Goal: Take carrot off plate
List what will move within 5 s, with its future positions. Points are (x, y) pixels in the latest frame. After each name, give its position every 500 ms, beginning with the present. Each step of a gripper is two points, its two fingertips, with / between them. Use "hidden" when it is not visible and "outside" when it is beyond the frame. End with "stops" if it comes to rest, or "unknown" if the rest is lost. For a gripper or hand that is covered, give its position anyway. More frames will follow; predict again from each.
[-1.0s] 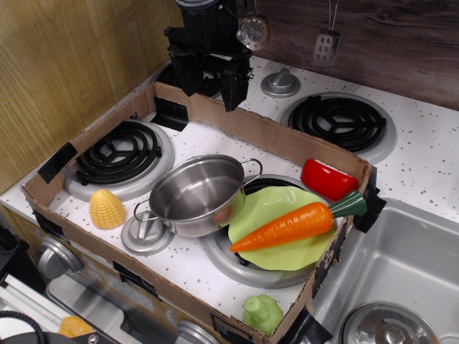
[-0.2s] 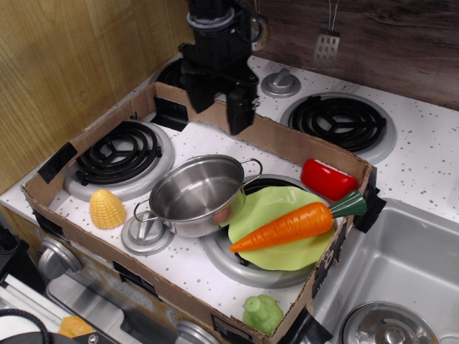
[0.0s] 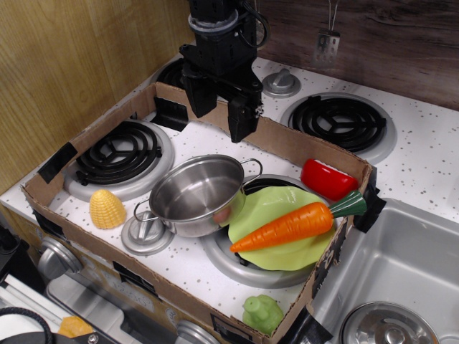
orange toy carrot with green stem: (298, 223) (298, 223) (298, 223) (298, 223) (298, 223) (303, 217) (311, 206) (274, 144) (216, 92) (203, 113) (212, 128)
black robot gripper: (201, 116)/(238, 140) (234, 145)/(269, 181) (261, 172)/(292, 216) (276, 187)/(303, 232) (280, 204)/(303, 247) (287, 203)/(310, 243) (297, 196)/(323, 231) (264, 138)/(279, 165) (217, 95)/(214, 112) (208, 112)/(196, 131) (217, 126)/(205, 145)

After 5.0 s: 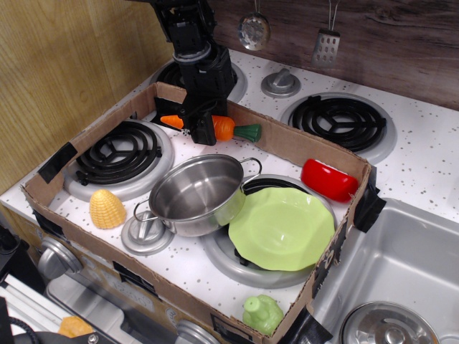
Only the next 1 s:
orange toy carrot with green stem: (212, 128) (213, 134) (214, 140)
black robot gripper: (217, 126)/(205, 145) (228, 115)/(211, 140) (240, 103)/(217, 135)

